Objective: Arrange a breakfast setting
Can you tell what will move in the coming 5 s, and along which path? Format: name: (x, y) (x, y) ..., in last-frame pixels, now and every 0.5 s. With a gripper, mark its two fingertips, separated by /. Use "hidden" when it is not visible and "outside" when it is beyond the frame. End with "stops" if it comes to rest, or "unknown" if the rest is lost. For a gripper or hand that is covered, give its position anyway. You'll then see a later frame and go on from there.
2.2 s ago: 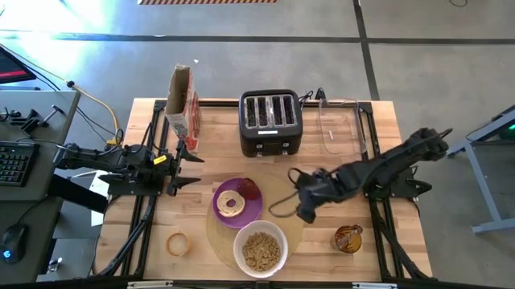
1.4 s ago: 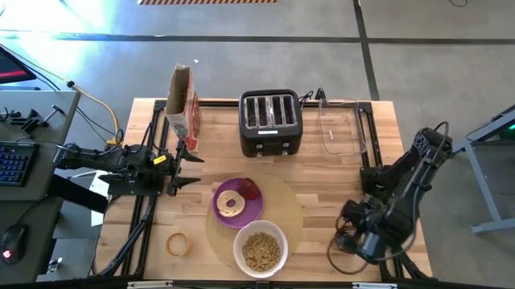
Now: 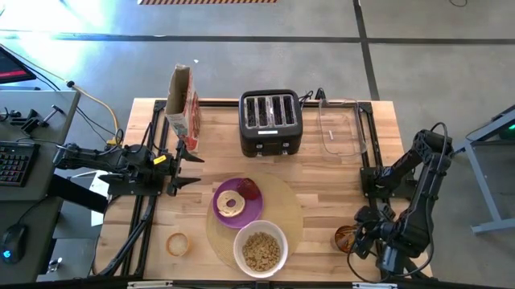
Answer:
spoon with purple handle: (348, 237) (348, 237) (348, 236) (348, 237) (346, 237) (344, 238) (337, 233) (324, 223) (312, 221) (301, 220) (295, 222)
robot's right gripper: (355, 233)/(361, 225) (356, 232)/(360, 227) (358, 230)/(359, 229) (358, 229)/(358, 229) (362, 229)/(362, 229) (365, 228)/(365, 228) (352, 218)/(352, 218) (328, 205)/(328, 205) (313, 196)/(313, 196) (302, 201)/(302, 201) (296, 201)/(296, 201)

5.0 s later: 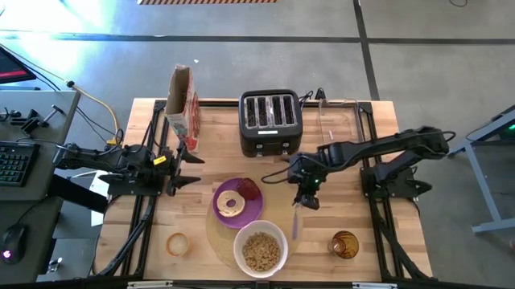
robot's right gripper: (296, 201)/(296, 201) (291, 205)/(291, 205) (289, 205)/(289, 205) (288, 207)/(288, 207) (290, 204)/(290, 204) (289, 206)/(289, 206) (289, 203)/(289, 203) (289, 201)/(289, 201) (290, 201)/(291, 198) (293, 195)/(294, 192) (297, 173)/(296, 168)

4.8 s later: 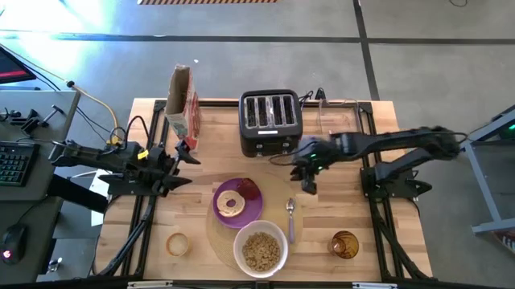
robot's left gripper: (201, 163)/(193, 180) (196, 165)/(188, 181) (197, 168)/(191, 184) (203, 175)/(196, 191) (203, 175)/(197, 190) (203, 174)/(198, 190) (204, 171)/(200, 187) stops
robot's right gripper: (290, 180)/(290, 177) (314, 169)/(313, 165) (324, 171)/(323, 167) (324, 178)/(323, 174) (319, 184)/(318, 180) (318, 180)/(317, 176) (324, 167)/(324, 163) stops

